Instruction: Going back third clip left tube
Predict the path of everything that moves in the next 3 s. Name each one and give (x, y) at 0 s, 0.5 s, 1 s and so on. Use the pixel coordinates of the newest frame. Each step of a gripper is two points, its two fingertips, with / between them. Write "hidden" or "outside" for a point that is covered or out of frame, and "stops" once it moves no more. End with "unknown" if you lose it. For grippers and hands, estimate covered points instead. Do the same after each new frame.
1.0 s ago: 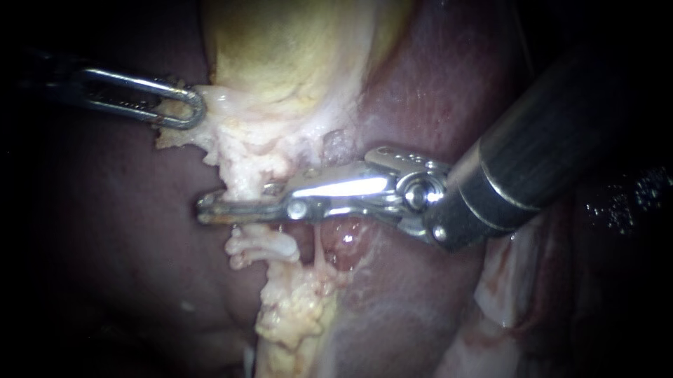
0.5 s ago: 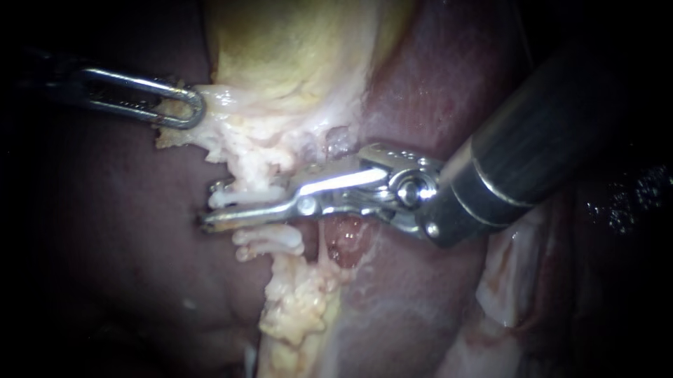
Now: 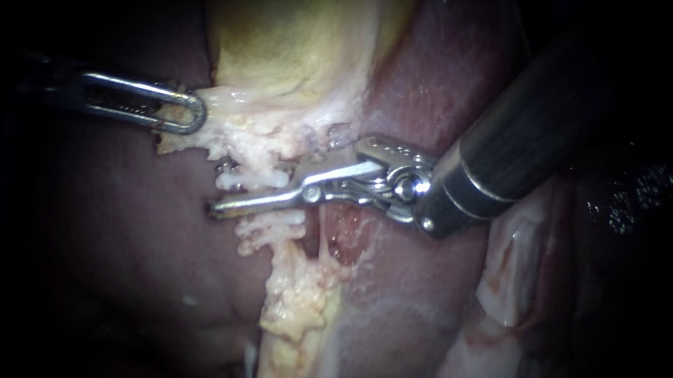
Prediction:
white surgical clip: (253, 181) (260, 189) (259, 195) (251, 196) (252, 197) (265, 201) (293, 209)
left gripper: (205, 114)/(201, 121) (202, 112)/(198, 118) (200, 109)/(196, 116) (198, 108)/(194, 114) (199, 108)/(195, 114) (213, 116)/(208, 122) (244, 129)/(239, 136)
right gripper: (210, 206)/(211, 214) (248, 185)/(238, 216) (278, 174)/(267, 222) (312, 177)/(313, 233) (366, 181)/(368, 246) (389, 185)/(395, 252) (389, 186)/(395, 252)

